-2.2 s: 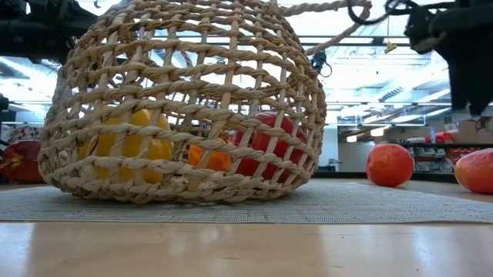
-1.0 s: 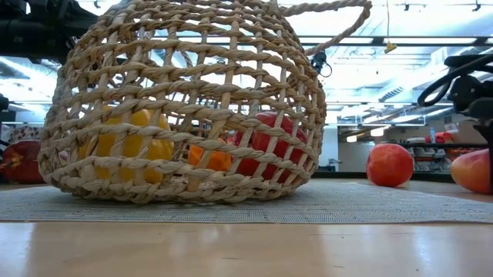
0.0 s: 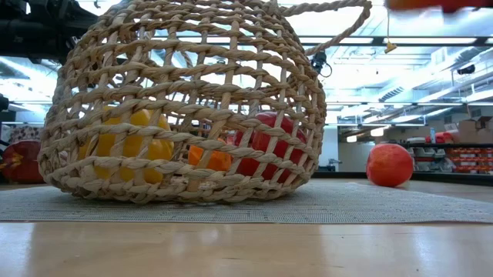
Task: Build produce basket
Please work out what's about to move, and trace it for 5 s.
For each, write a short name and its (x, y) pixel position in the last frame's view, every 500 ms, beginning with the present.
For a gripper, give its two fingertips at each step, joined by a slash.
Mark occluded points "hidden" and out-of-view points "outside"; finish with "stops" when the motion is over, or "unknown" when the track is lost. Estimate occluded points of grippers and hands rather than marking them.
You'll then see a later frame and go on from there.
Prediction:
robot's right gripper: outside/(452, 17) outside outside outside outside outside outside outside outside outside outside

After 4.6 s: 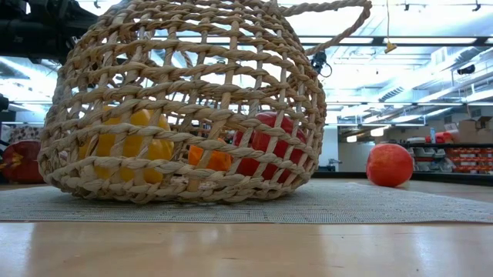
red-yellow mango: hidden hidden hidden hidden (220, 51) (203, 63) (187, 72) (187, 77) (179, 123) (174, 152) (174, 152)
robot's right gripper: outside outside outside (240, 8)/(240, 31) (221, 69)/(228, 85) (204, 81)/(211, 93) (186, 74)/(188, 89) (191, 77)/(189, 93) (195, 72)/(194, 89) outside/(214, 11) (280, 0)/(277, 22)

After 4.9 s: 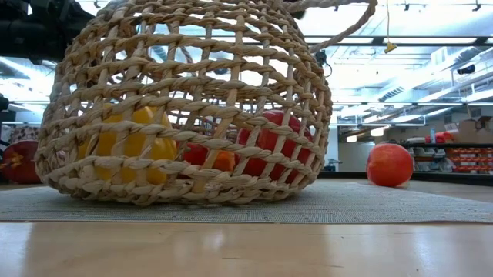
robot's right gripper: outside/(269, 18) (295, 1)/(293, 21) (298, 1)/(295, 20) outside/(277, 4) (285, 41)/(298, 47) (323, 98)/(341, 104) (345, 127)/(368, 131) (360, 139)/(387, 139) (363, 145)/(390, 148) (358, 160)/(385, 161) (354, 159)/(378, 162)

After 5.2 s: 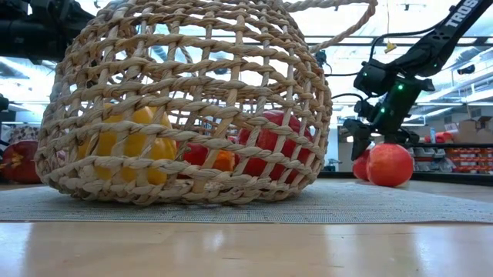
red apple: (370, 165) (347, 143) (310, 75) (306, 28) (294, 7) (261, 14) (235, 24) (234, 20) (233, 17) (235, 23) (236, 28)
robot's right gripper: (352, 159)/(376, 162) (333, 132)/(352, 142) (307, 60)/(313, 82) outside/(306, 29) outside/(302, 11) outside/(259, 15) outside/(233, 23) outside/(236, 8) (236, 16)/outside (238, 20)/outside (235, 23)/(250, 33)

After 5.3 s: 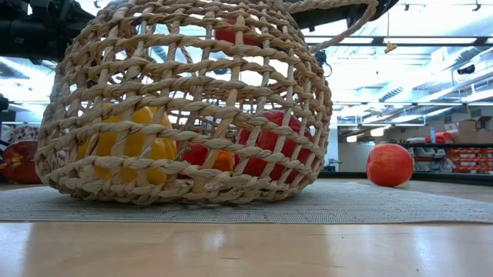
red-yellow mango: (174, 152) (174, 152) (174, 152) (174, 152) (174, 152) (174, 151) (175, 152) (174, 153) (154, 148) (127, 142) (127, 142)
red apple: (237, 32) (235, 29) (233, 27) (225, 32) (198, 72) (193, 107) (192, 113) (199, 116) (202, 128) (203, 144) (203, 144)
robot's right gripper: (233, 13)/(243, 42) outside outside outside/(222, 29) (190, 43)/(195, 71) (185, 90)/(192, 103) (184, 67)/(184, 93) (190, 50)/(188, 89) outside/(209, 35) (266, 48)/(274, 57) (300, 110)/(313, 114)

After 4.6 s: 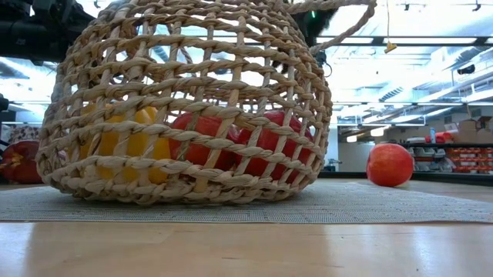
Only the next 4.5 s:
woven basket: (186, 97) (186, 97) (186, 97) (186, 97) (187, 97) (187, 97) (186, 97) (184, 97) (180, 98) (176, 99)
robot's right gripper: (272, 66)/(280, 74) (310, 118)/(323, 123) (357, 124)/(380, 129) (383, 105)/(404, 107) (394, 118)/(417, 129) (375, 91)/(398, 107) (367, 101)/(392, 117) (364, 134)/(397, 138) (365, 155)/(400, 156) (368, 160)/(402, 162)

